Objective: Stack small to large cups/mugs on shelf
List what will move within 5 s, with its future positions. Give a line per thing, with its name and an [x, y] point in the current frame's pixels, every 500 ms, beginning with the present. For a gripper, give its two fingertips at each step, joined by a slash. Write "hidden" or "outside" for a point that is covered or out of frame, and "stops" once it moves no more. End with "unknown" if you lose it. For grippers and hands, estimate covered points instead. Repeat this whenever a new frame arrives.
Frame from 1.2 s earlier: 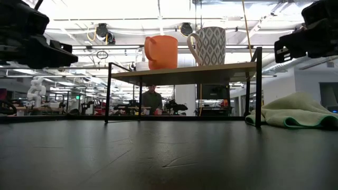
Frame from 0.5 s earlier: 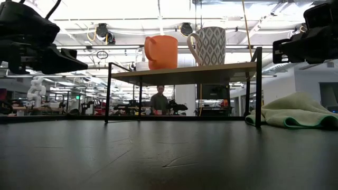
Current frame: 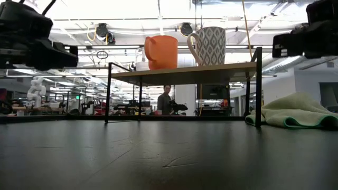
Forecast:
right gripper: [273, 54]/[274, 40] [273, 45]/[276, 32] stops

